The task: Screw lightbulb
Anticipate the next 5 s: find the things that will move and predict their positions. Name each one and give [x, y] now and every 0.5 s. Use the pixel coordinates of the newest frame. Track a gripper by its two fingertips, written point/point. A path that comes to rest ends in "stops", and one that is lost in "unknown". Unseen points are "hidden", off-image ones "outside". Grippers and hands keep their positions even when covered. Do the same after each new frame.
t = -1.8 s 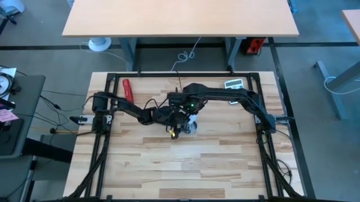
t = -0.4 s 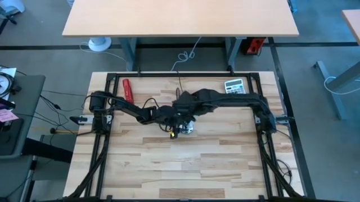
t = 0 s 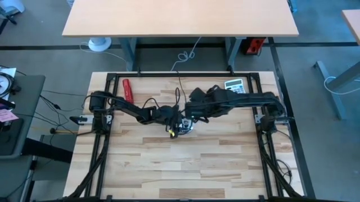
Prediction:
white lightbulb: [187, 112] [189, 105] [189, 101] [188, 100] [188, 100] [192, 97] [194, 100] [193, 103] stops
round chrome lamp socket with cord: [185, 125] [185, 125] [185, 122] [184, 119] stops
left gripper: [184, 126]/[185, 120] [185, 126]/[187, 118] [185, 121]/[187, 113] [181, 111]/[183, 102] [177, 106]/[179, 98] [176, 104]/[180, 97] [185, 104]/[186, 95] [190, 107]/[190, 96] [192, 111]/[192, 96] [192, 110]/[192, 97] [192, 107]/[192, 97]
right gripper: [184, 117]/[186, 108] [188, 111]/[190, 104] [188, 110]/[191, 103] [186, 110]/[190, 104] [186, 109]/[190, 103] [190, 106]/[193, 101] [194, 106]/[199, 102] [194, 109]/[199, 104] stops

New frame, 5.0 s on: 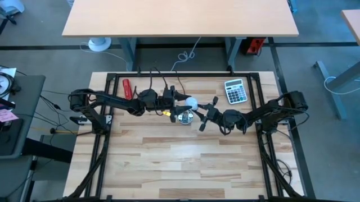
white lightbulb: [192, 104] [187, 106] [187, 107] [187, 109] [188, 112] [188, 114] [188, 115] stops
round chrome lamp socket with cord: [185, 117] [185, 117] [186, 117] [187, 118] [187, 120] [188, 122] [187, 123] [187, 123] [185, 124] stops
left gripper: [192, 107]/[192, 97] [189, 109]/[187, 99] [189, 111]/[186, 101] [190, 112]/[187, 102] [190, 115]/[188, 105] [190, 118]/[189, 108] [189, 119]/[189, 109] [190, 118]/[189, 109] [190, 118]/[188, 109] [190, 120]/[188, 110] [190, 121]/[188, 111]
right gripper: [193, 110]/[197, 105] [191, 118]/[195, 109] [192, 124]/[196, 114] [195, 130]/[198, 121] [192, 125]/[194, 115] [188, 125]/[189, 116] [186, 123]/[188, 116] [184, 124]/[188, 118] [182, 125]/[187, 120] [187, 129]/[191, 121] [191, 131]/[193, 121]

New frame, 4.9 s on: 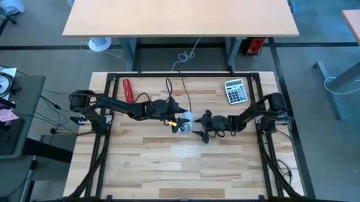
white lightbulb: [187, 117] [186, 119] [185, 120] [183, 121] [182, 121] [181, 120] stops
left gripper: [190, 121]/[188, 111] [189, 122]/[186, 112] [188, 124]/[185, 114] [186, 126]/[183, 116] [185, 126]/[182, 115] [184, 124]/[181, 113] [184, 124]/[181, 113] [183, 123]/[181, 113] [183, 123]/[181, 113] [179, 124]/[177, 114] [175, 124]/[173, 115]
right gripper: [191, 132]/[193, 121] [191, 129]/[192, 120] [190, 126]/[191, 119] [190, 123]/[190, 118] [189, 121]/[190, 117] [188, 121]/[188, 119] [182, 119]/[182, 117] [175, 117]/[175, 115] [170, 114]/[171, 113] stops

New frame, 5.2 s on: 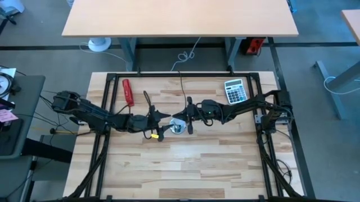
left gripper: [174, 125]/[171, 115] [176, 123]/[173, 113] [179, 122]/[176, 112] [179, 121]/[176, 112] [178, 121]/[176, 112] [176, 122]/[173, 113] [175, 123]/[172, 115] [174, 120]/[171, 111] [173, 117]/[169, 108] stops
right gripper: [172, 117]/[172, 115] [172, 116]/[173, 115] [172, 116]/[172, 114] [170, 116]/[170, 115] [169, 117]/[169, 116] [177, 119]/[177, 117] [198, 115]/[198, 113] [195, 118]/[195, 116] [189, 114]/[189, 112] [192, 106]/[192, 102] [193, 115]/[192, 106]

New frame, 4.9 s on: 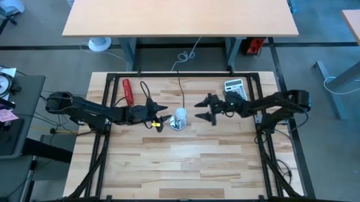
white lightbulb: [181, 114] [179, 114] [177, 113] [174, 112] [170, 123] [175, 130] [176, 130] [177, 131] [178, 131] stops
round chrome lamp socket with cord: [178, 122] [177, 121] [175, 120] [174, 119] hidden [147, 111] [147, 110] [146, 109] [156, 112] [168, 118] [169, 116]
left gripper: [172, 116]/[168, 107] [176, 117]/[173, 108] [177, 118]/[174, 109] [177, 118]/[172, 110] [172, 116]/[168, 107] [163, 115]/[157, 107] [155, 113]/[151, 106] [147, 112]/[145, 104] [157, 113]/[155, 107] [165, 121]/[165, 114] [167, 123]/[166, 117]
right gripper: [195, 115]/[194, 106] [187, 116]/[186, 107] [181, 116]/[180, 106] [177, 115]/[175, 105] [175, 118]/[173, 110] [178, 125]/[175, 117] [176, 127]/[174, 119] [175, 129]/[173, 121] [177, 134]/[175, 125] [182, 137]/[178, 127] [184, 136]/[180, 126]

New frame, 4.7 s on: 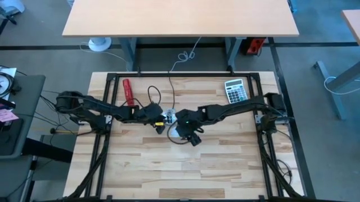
white lightbulb: [177, 131] [183, 130] [189, 128] stops
left gripper: [167, 121]/[166, 114] [167, 125]/[166, 119] [167, 130]/[166, 125] [177, 128]/[176, 121] [186, 127]/[185, 117] [186, 129]/[185, 119] [183, 128]/[182, 119] [185, 129]/[184, 120] stops
right gripper: [181, 139]/[177, 127] [186, 134]/[183, 124] [190, 130]/[189, 121] [192, 133]/[192, 122] [191, 136]/[192, 123] [192, 137]/[192, 123] stops

